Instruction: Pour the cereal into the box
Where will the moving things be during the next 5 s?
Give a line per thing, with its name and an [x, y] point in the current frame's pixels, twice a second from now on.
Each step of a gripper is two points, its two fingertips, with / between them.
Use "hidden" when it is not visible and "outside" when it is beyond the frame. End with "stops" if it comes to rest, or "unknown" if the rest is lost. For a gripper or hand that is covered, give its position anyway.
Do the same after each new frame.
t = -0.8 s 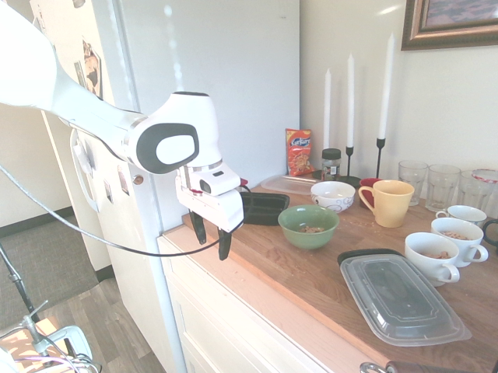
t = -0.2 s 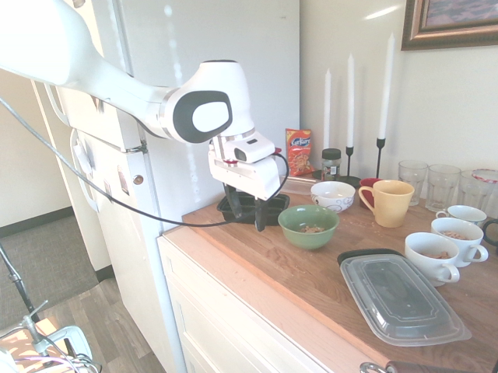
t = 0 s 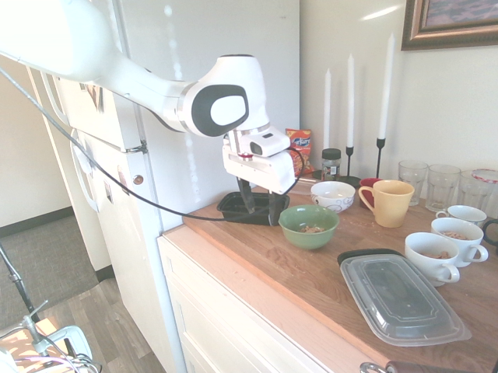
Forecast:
green bowl: [308, 226] [308, 226] [308, 226] [308, 226] [311, 226] [312, 225] [314, 223] [319, 221] [312, 201] [290, 187] [280, 178]
gripper: [282, 220]/[260, 209] [327, 224]/[305, 209] [339, 238]/[317, 222] [348, 246]/[325, 232] [342, 243]/[325, 233] [338, 239]/[330, 234] [340, 236]/[334, 233] [343, 224]/[340, 223] [337, 199]/[334, 198] [308, 178]/[306, 179] [296, 162]/[294, 163]

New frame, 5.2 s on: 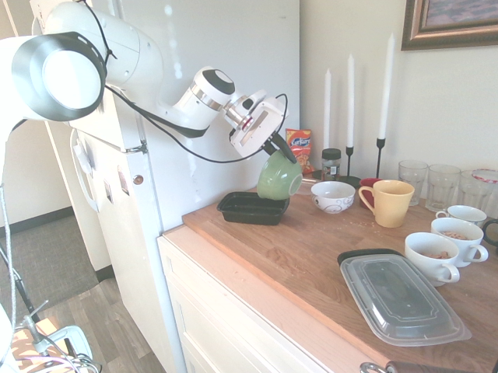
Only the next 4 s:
green bowl: [279, 176] [276, 176] [273, 177] [269, 177] [274, 176] [286, 188] [298, 211] [307, 229] [309, 230]
gripper: [294, 159]/[292, 161] [280, 160]/[279, 163] [276, 152]/[275, 154] [274, 155]/[273, 157] [285, 155]/[283, 156] [305, 186]/[302, 185] [320, 226]/[318, 223] [329, 241]/[326, 238] [330, 246]/[327, 244]

